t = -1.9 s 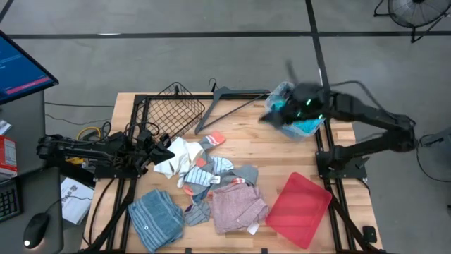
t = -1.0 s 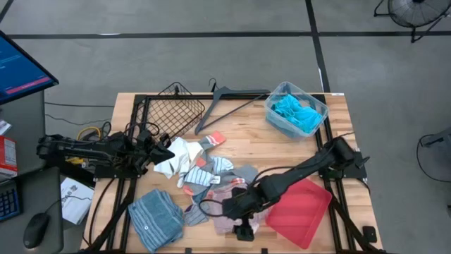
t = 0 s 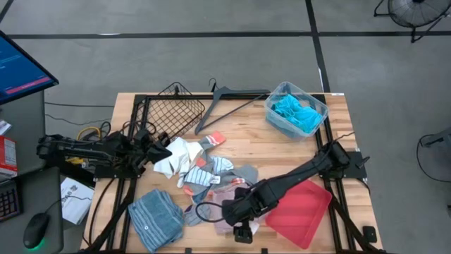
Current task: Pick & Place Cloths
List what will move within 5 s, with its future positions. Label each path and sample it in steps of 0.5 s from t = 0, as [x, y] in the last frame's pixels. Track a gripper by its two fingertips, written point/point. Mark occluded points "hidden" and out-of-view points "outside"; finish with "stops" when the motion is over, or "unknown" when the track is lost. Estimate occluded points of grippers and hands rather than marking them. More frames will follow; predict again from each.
pink cloth: [238, 207] [238, 207] [237, 207] [236, 207] [234, 204] [229, 198] [223, 187] [221, 181] [219, 174] [216, 170] [212, 171]
robot's left gripper: [172, 154]/[172, 154] [169, 152]/[169, 152] [173, 153]/[166, 159] [179, 153]/[169, 162] [178, 154]/[171, 161] [176, 156]/[173, 158] [175, 158]/[172, 160] [182, 162]/[172, 176] [192, 168]/[185, 183] [195, 156]/[191, 174] [196, 150]/[193, 169]
robot's right gripper: [234, 231]/[235, 214] [238, 231]/[235, 214] [237, 229]/[236, 212] [237, 232]/[234, 216] [234, 217]/[233, 211] [226, 211]/[227, 208] [217, 194]/[218, 190] [216, 180]/[217, 177] [216, 173]/[217, 170] [208, 166]/[209, 163] [205, 175]/[206, 173]

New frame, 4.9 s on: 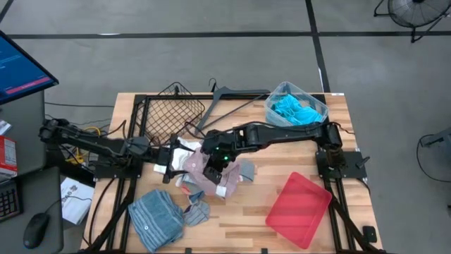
pink cloth: [212, 171] [213, 174] [214, 175] [215, 175] [209, 154] [200, 127] [192, 99] [179, 80] [180, 97] [180, 109] [179, 112]
robot's left gripper: [196, 151]/[193, 170] [197, 152]/[194, 171] [200, 156]/[195, 176] [212, 158]/[206, 178] [210, 166]/[208, 173] [208, 164]/[208, 165] [181, 109]/[182, 110] [166, 88]/[168, 89] [172, 100]/[172, 102] [171, 113]/[171, 115] [171, 113]/[171, 114]
robot's right gripper: [204, 173]/[205, 170] [206, 179]/[207, 177] [208, 180]/[209, 177] [209, 179]/[209, 176] [208, 178]/[209, 176] [213, 177]/[214, 166] [234, 146]/[235, 134] [242, 143]/[244, 129] [244, 149]/[245, 135] stops

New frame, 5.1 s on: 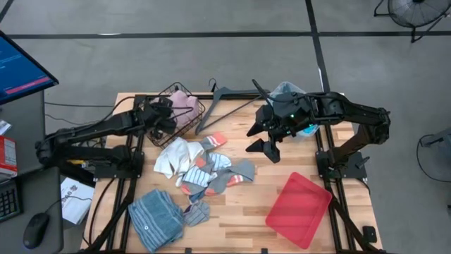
pink cloth: [179, 112] [178, 116] [176, 118] [175, 119] stops
robot's left gripper: [173, 113]/[172, 114] [176, 119]/[175, 121] [176, 116]/[175, 121] [173, 109]/[173, 119] [170, 107]/[174, 116] [175, 110]/[178, 112] [177, 123]/[177, 123] [178, 130]/[178, 130] [175, 130]/[175, 130] [174, 121]/[178, 124] [169, 173]/[166, 179]

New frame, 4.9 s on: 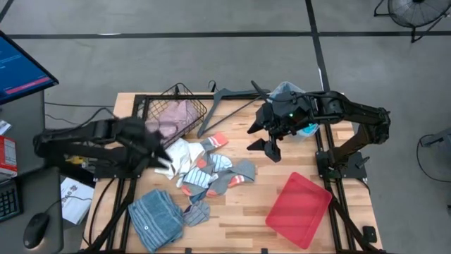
blue striped cloth: [156, 219] [156, 220] [156, 220] [156, 221] [156, 222] [157, 223] [161, 224] [172, 215] [187, 192] [196, 168] [192, 120]
gray striped sock: [197, 213] [197, 213] [197, 213] [197, 213] [197, 213] [197, 213] [199, 213] [206, 209] [215, 199] [221, 187] [223, 195]
robot's left gripper: [172, 162]/[170, 169] [165, 192]/[164, 199] [152, 190]/[154, 197] [146, 186]/[152, 200] [149, 192]/[154, 207] [151, 198]/[155, 207] [158, 207]/[159, 207] [170, 199]/[170, 199] [180, 178]/[180, 178] [186, 155]/[186, 155] [180, 115]/[180, 115]

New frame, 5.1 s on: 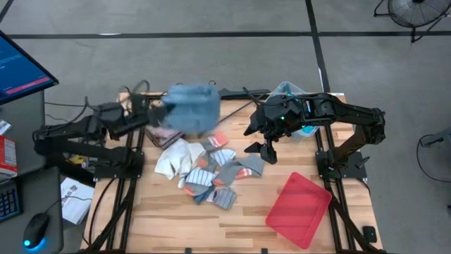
blue striped cloth: [190, 109] [180, 106] [173, 105] [174, 109] [175, 109] [175, 110] [175, 111] [174, 115] [172, 119] stops
robot's left gripper: [175, 103]/[175, 103] [157, 89]/[157, 89] [163, 106]/[163, 106] [163, 110]/[165, 108] [158, 106]/[163, 104] [148, 91]/[152, 91] [177, 100]/[177, 100] [178, 100]/[178, 100] [172, 116]/[172, 116] [172, 124]/[172, 124] [172, 112]/[175, 113]
robot's right gripper: [244, 150]/[244, 135] [244, 150]/[243, 134] [244, 150]/[243, 134] [244, 151]/[243, 134] [243, 149]/[243, 133] [242, 148]/[242, 132] [241, 143]/[242, 127] stops

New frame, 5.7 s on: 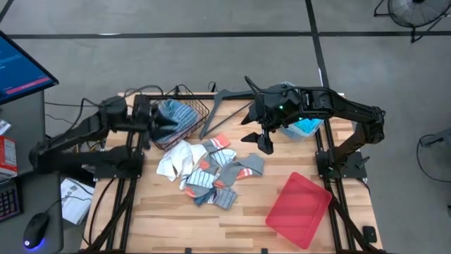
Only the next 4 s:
white cloth: [180, 160] [180, 160] [180, 161] [180, 161] [181, 161] [186, 156] [188, 154] [186, 156] [185, 157]
robot's left gripper: [179, 125]/[178, 131] [193, 154]/[191, 164] [193, 156]/[193, 167] [193, 153]/[195, 162] [194, 162]/[194, 163] [193, 151]/[193, 151] [189, 143]/[189, 143] [191, 146]/[191, 146] [191, 146]/[191, 147]
robot's right gripper: [241, 140]/[241, 124] [241, 140]/[242, 124] [241, 140]/[242, 124] [241, 140]/[242, 124] [241, 140]/[242, 124] [236, 142]/[237, 126] [207, 148]/[209, 133] [193, 151]/[197, 137] [195, 144]/[195, 143]

